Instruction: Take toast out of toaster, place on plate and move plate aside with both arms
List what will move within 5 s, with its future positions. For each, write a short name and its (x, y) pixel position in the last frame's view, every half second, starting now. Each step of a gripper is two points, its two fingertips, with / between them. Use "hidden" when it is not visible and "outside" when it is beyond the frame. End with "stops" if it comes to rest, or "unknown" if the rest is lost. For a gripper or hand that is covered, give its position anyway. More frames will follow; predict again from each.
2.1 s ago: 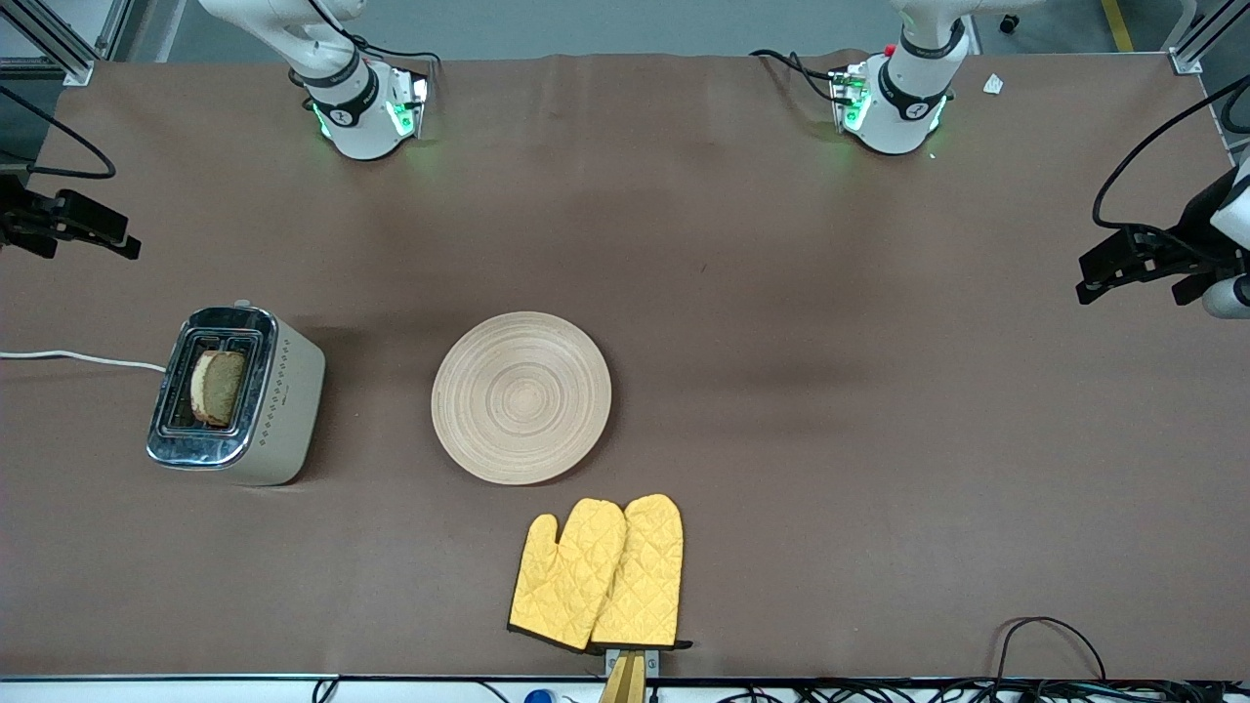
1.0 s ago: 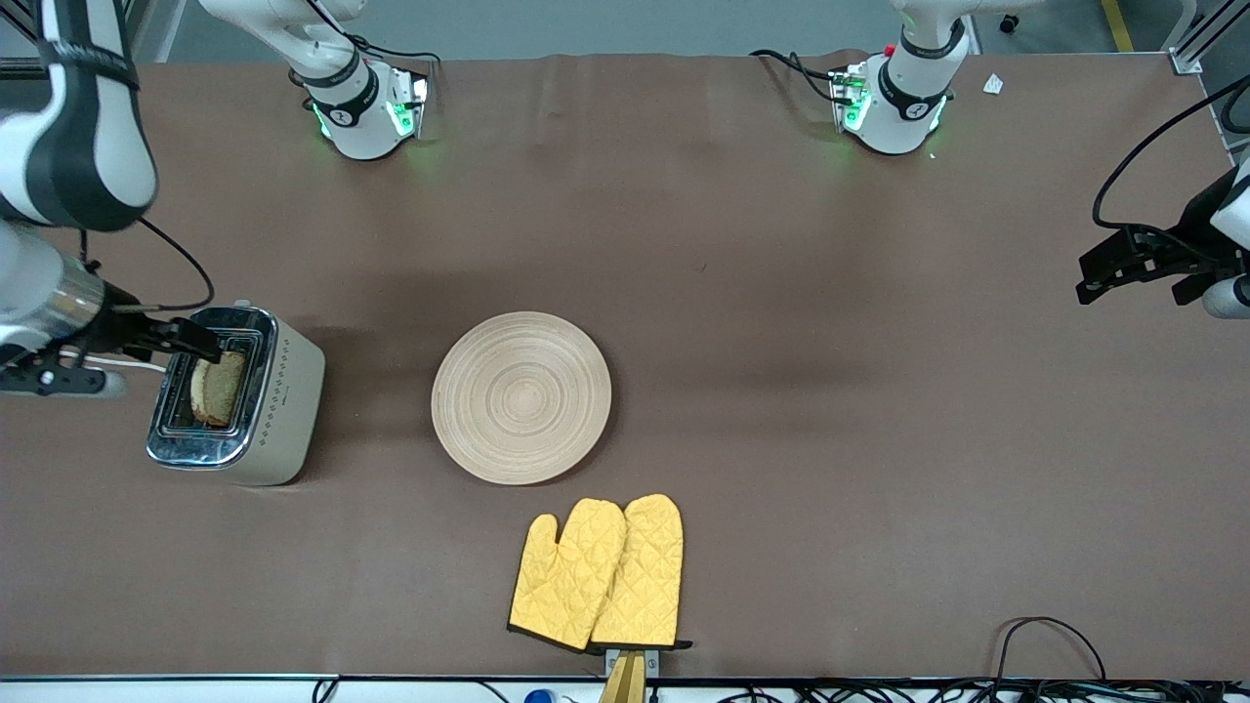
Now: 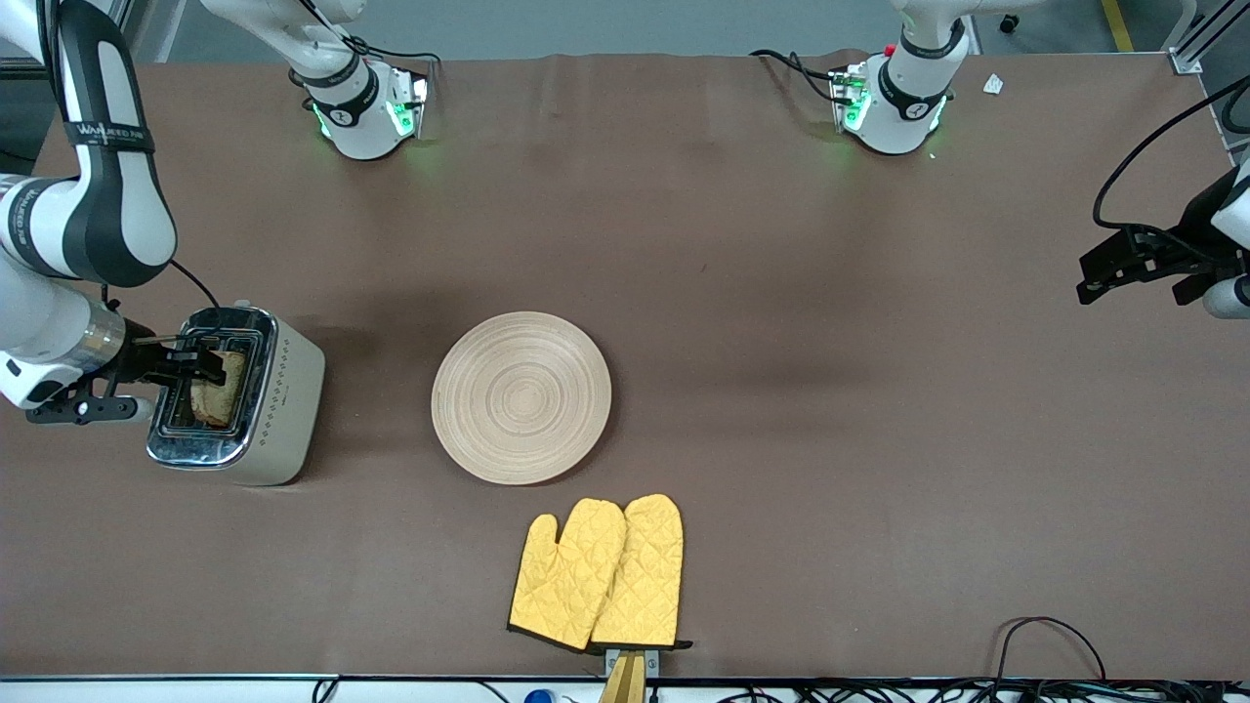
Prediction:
slice of toast: (217, 389) (253, 364) (290, 339) (330, 318) (420, 346) (511, 374) (545, 392) (504, 396) (488, 381) (474, 381) (472, 382)
robot's right gripper: (172, 383)/(220, 380) (201, 383)/(207, 383) (173, 338)/(180, 338) (298, 306)/(304, 307) (425, 347)/(429, 348) (508, 359)/(512, 359) (522, 382)/(525, 381) (474, 388)/(477, 387) (457, 375)/(459, 374) (434, 377)/(445, 373) (428, 377)/(464, 363)

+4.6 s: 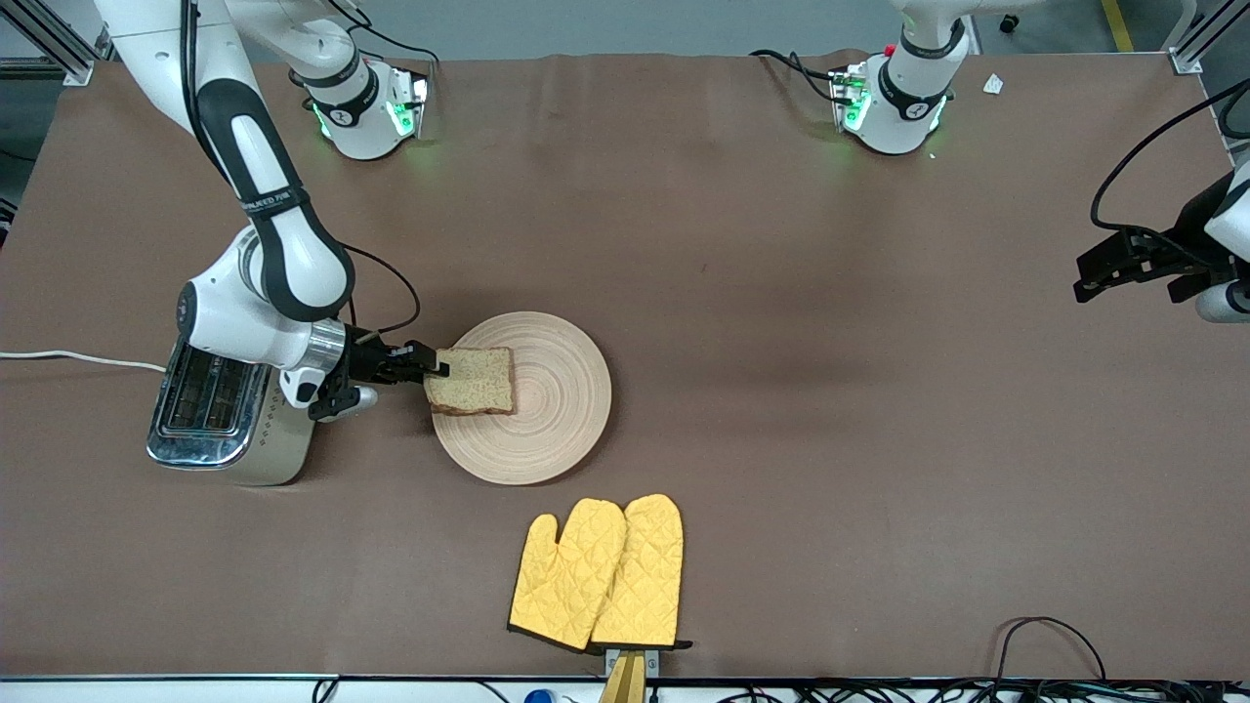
robot's left gripper: (1081, 295)/(1168, 295) (1078, 295)/(1164, 295) (1078, 295)/(1164, 295) (1077, 295)/(1163, 295) (1076, 295)/(1162, 295) (935, 309)/(1001, 321) (798, 351)/(848, 358) (658, 380)/(699, 379) (585, 368)/(623, 371) (586, 377)/(623, 381) (577, 374)/(609, 378)
robot's right gripper: (431, 378)/(449, 371) (430, 377)/(466, 362) (422, 387)/(463, 369) (316, 389)/(366, 370) (172, 334)/(238, 321) (79, 276)/(156, 269) (26, 250)/(109, 249) (27, 235)/(111, 234) (42, 225)/(126, 224) stops

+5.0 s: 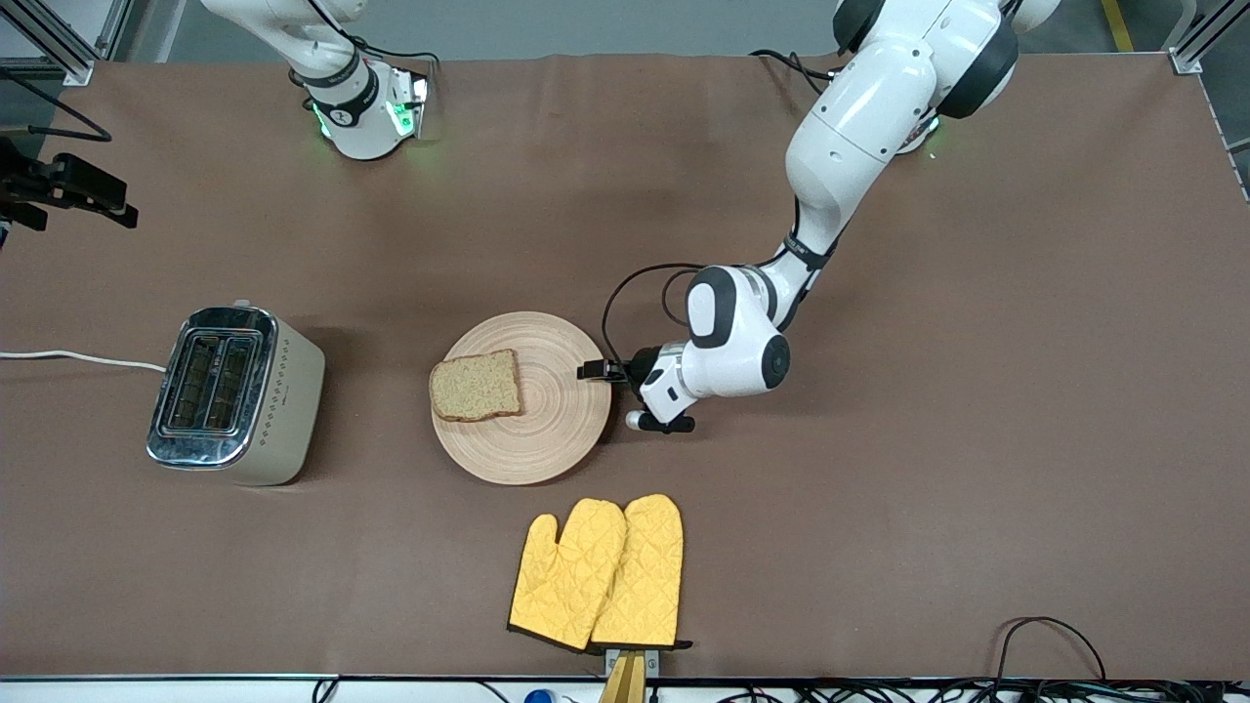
slice of toast: (476, 387) (476, 389) (476, 391) (565, 383) (676, 377) (808, 395) (823, 396) (837, 397) (850, 398) stops
round wooden plate: (522, 396) (520, 399) (518, 403) (608, 404) (723, 400) (861, 412) (873, 412) (886, 412) (896, 412) stops
robot's left gripper: (577, 374)/(608, 378) (585, 376)/(594, 377) (585, 386)/(590, 386) (638, 406)/(641, 406) (804, 406)/(806, 408) (948, 411)/(949, 412) (973, 406)/(974, 407) (991, 400)/(995, 408) (1068, 401)/(1093, 418) (1077, 376)/(1136, 397) (1033, 316)/(1111, 330)

